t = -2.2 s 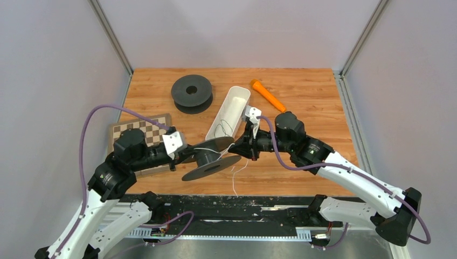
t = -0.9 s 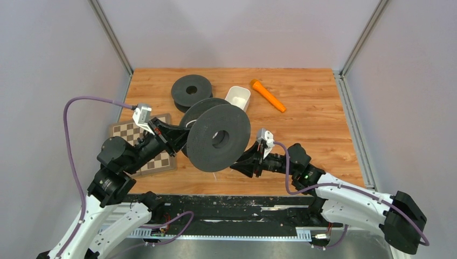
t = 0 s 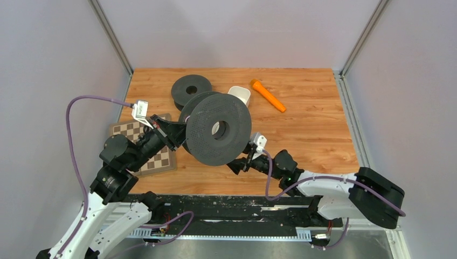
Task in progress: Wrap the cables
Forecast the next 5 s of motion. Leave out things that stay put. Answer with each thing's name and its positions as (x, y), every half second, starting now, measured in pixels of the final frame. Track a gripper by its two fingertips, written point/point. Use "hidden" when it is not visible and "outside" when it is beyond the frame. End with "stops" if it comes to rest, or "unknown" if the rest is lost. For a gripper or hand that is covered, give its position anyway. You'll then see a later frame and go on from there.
dark gray spool: (215, 127) (216, 125) (215, 123) (215, 121) (215, 116) (214, 110) (214, 114) (214, 117) (212, 120) stops
thin white cable: (211, 134) (212, 131) (212, 131) (213, 131) (211, 127) (210, 123) (211, 126) (211, 129) (208, 130) stops
robot's left gripper: (197, 122)/(197, 122) (198, 119)/(198, 119) (198, 116)/(198, 116) (197, 116)/(197, 116) (196, 109)/(196, 109) (197, 107)/(197, 107) (195, 110)/(195, 110) (196, 115)/(196, 115) (195, 116)/(195, 116) stops
robot's right gripper: (221, 158)/(227, 145) (215, 154)/(215, 153) (218, 157)/(225, 147) (220, 147)/(229, 137) (211, 153)/(211, 152) (207, 154)/(210, 151) (224, 164)/(231, 150) (229, 167)/(228, 155) (224, 157)/(217, 151) (216, 149)/(216, 149) (223, 154)/(217, 149)

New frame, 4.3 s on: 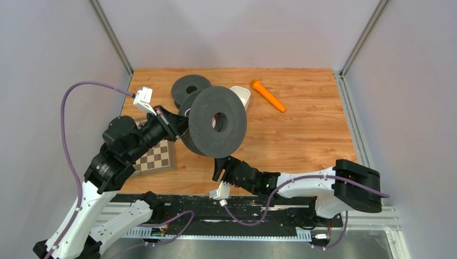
dark gray spool: (214, 122) (212, 122) (211, 122) (210, 123) (209, 123) (208, 123) (208, 127) (207, 131) (206, 137) (210, 138) (213, 140)
thin white cable: (208, 131) (208, 131) (207, 131) (206, 131) (204, 132) (202, 134) (199, 134) (198, 129) (201, 130) (207, 133) (212, 136)
robot's left gripper: (196, 118)/(196, 118) (195, 118)/(195, 118) (194, 119)/(194, 119) (194, 119)/(194, 119) (194, 121)/(194, 121) (193, 118)/(193, 118) (196, 124)/(196, 124) (194, 124)/(194, 124) (196, 131)/(196, 131) (196, 132)/(196, 132) (199, 134)/(199, 134)
robot's right gripper: (221, 153)/(214, 150) (218, 150)/(217, 150) (227, 155)/(218, 149) (224, 151)/(213, 147) (217, 146)/(216, 145) (204, 156)/(204, 156) (197, 155)/(197, 155) (189, 140)/(189, 139) (198, 121)/(198, 121) (211, 111)/(212, 111) (223, 115)/(223, 115)

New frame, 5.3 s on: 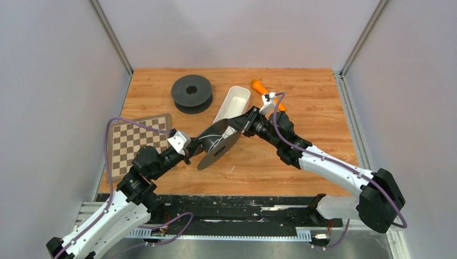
dark gray spool: (216, 142) (216, 141) (216, 141) (215, 142) (215, 143) (214, 148) (213, 154) (212, 163) (212, 169) stops
thin white cable: (216, 138) (216, 139) (216, 140) (216, 140) (216, 142) (219, 144) (221, 147) (220, 154) (218, 158) stops
robot's left gripper: (204, 138)/(204, 138) (205, 137)/(205, 137) (205, 136)/(205, 136) (205, 137)/(205, 137) (205, 137)/(205, 137) (203, 133)/(203, 133) (206, 144)/(206, 144) (206, 155)/(206, 155) (208, 157)/(208, 157) stops
robot's right gripper: (226, 121)/(226, 121) (225, 124)/(225, 125) (226, 126)/(226, 126) (228, 126)/(228, 128) (233, 126)/(234, 129) (245, 129)/(248, 132) (266, 130)/(272, 122) (258, 152)/(259, 140) (242, 171)/(241, 161) (245, 167)/(243, 158) (246, 161)/(246, 156)

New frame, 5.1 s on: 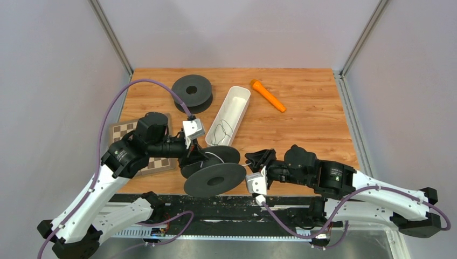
dark gray spool: (212, 170) (212, 170) (214, 171) (217, 171) (220, 170) (222, 169) (221, 167) (222, 164) (223, 159) (221, 159) (220, 172)
thin white cable: (220, 160) (220, 160) (222, 161) (223, 162) (223, 161) (225, 160) (223, 156) (223, 153) (225, 147) (224, 148) (225, 163)
robot's left gripper: (209, 158)/(209, 158) (210, 158)/(210, 158) (210, 158)/(210, 158) (211, 157)/(211, 157) (212, 157)/(212, 157) (214, 153)/(214, 153) (212, 149)/(212, 149) (212, 147)/(212, 147) (211, 143)/(211, 143) (211, 146)/(211, 146) (213, 157)/(213, 157)
robot's right gripper: (246, 161)/(245, 156) (244, 164)/(243, 158) (243, 164)/(243, 164) (237, 161)/(237, 160) (236, 162)/(236, 161) (239, 159)/(239, 158) (233, 158)/(234, 158) (235, 157)/(235, 154) (246, 159)/(248, 154) (262, 155)/(269, 145) (253, 148)/(258, 140)

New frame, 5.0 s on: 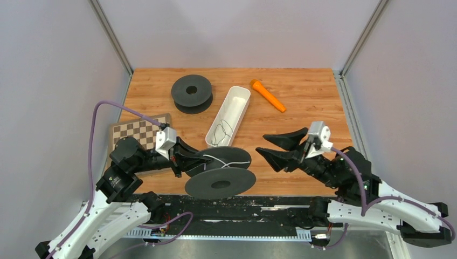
robot's right gripper: (255, 148)/(262, 137) (241, 161)/(244, 153) (237, 169)/(239, 161) (237, 170)/(240, 162) (253, 159)/(258, 151) (253, 150)/(260, 139) (234, 180)/(235, 162) (231, 179)/(232, 172) (231, 178)/(231, 173) (232, 174)/(233, 171) (238, 168)/(238, 165)

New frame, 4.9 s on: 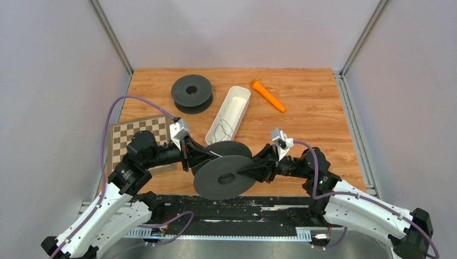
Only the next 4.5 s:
dark gray spool: (224, 170) (232, 164) (243, 155) (267, 147) (274, 144) (274, 144) (273, 145) (273, 145) (268, 142) (271, 136)
thin white cable: (224, 160) (232, 157) (244, 152) (272, 144) (285, 149) (287, 157) (288, 162) (287, 162) (285, 159) (290, 143)
robot's left gripper: (215, 155)/(215, 155) (214, 152)/(216, 155) (210, 150)/(213, 155) (208, 152)/(211, 159) (205, 149)/(210, 156) (206, 148)/(212, 154) (205, 145)/(211, 151) (203, 145)/(210, 150) (204, 143)/(210, 149) (208, 125)/(216, 133)
robot's right gripper: (237, 169)/(237, 166) (244, 156)/(244, 153) (252, 147)/(252, 146) (263, 132)/(263, 132) (276, 127)/(281, 125) (283, 130)/(297, 131) (286, 136)/(297, 141) (288, 137)/(299, 142) (286, 140)/(287, 141) (287, 128)/(287, 128)

